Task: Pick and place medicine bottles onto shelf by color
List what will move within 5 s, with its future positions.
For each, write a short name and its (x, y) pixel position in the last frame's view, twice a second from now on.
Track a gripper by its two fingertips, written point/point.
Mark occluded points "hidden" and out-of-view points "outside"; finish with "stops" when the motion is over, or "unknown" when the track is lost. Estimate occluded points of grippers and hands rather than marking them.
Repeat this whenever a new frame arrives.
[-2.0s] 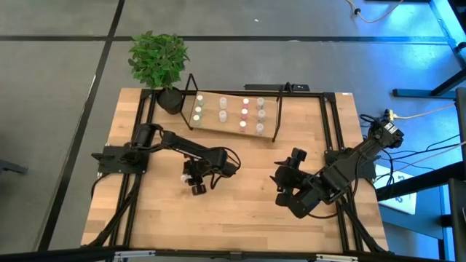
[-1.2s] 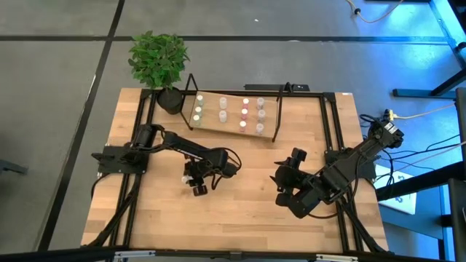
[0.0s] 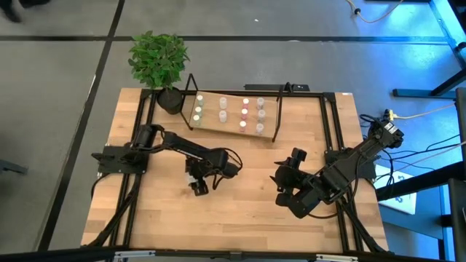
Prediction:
robot's left gripper: (185, 173)/(188, 185) (188, 170)/(192, 183) (186, 171)/(192, 183) (186, 170)/(193, 184) (188, 170)/(193, 182) (188, 175)/(192, 181) (195, 176)/(197, 181) (216, 155)/(219, 160) (217, 130)/(220, 135) (218, 126)/(221, 130) (219, 124)/(222, 128)

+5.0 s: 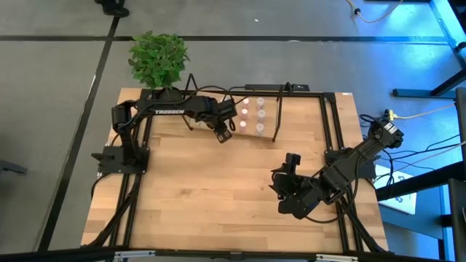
robot's right gripper: (270, 185)/(272, 172) (269, 186)/(271, 172) (269, 185)/(271, 171) (266, 173)/(270, 160) (266, 173)/(271, 160) (266, 173)/(271, 160) (266, 173)/(271, 160) (266, 169)/(271, 156) (266, 173)/(270, 160) stops

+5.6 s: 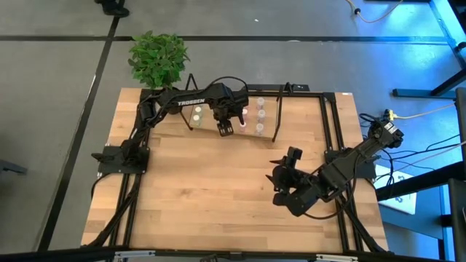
robot's left gripper: (221, 120)/(223, 127) (220, 116)/(223, 127) (219, 116)/(223, 127) (225, 115)/(228, 128) (222, 122)/(226, 136) (219, 138)/(224, 154) (214, 144)/(220, 159) (197, 143)/(202, 158) (194, 139)/(197, 148) (172, 132)/(172, 132) (170, 144)/(170, 144)
robot's right gripper: (266, 175)/(270, 162) (266, 175)/(270, 162) (266, 175)/(270, 162) (266, 175)/(270, 162) (266, 175)/(270, 162) (266, 176)/(270, 163) (266, 173)/(269, 161) (268, 158)/(268, 157) (285, 147)/(285, 147) (307, 144)/(307, 144) (321, 159)/(321, 159)

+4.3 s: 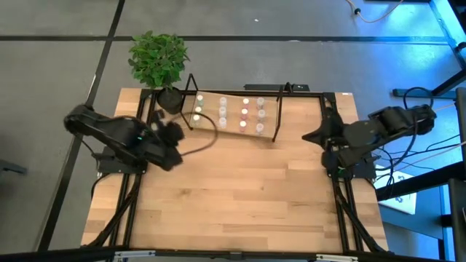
robot's left gripper: (183, 133)/(183, 134) (171, 136)/(171, 137) (167, 149)/(167, 149) (167, 154)/(167, 154) (174, 161)/(174, 161) (177, 165)/(177, 165) stops
robot's right gripper: (301, 138)/(301, 138) (318, 153)/(318, 152) (329, 161)/(329, 161) (320, 168)/(320, 168) (312, 177)/(312, 177) (308, 179)/(308, 179) (296, 163)/(296, 163) (295, 160)/(295, 160) stops

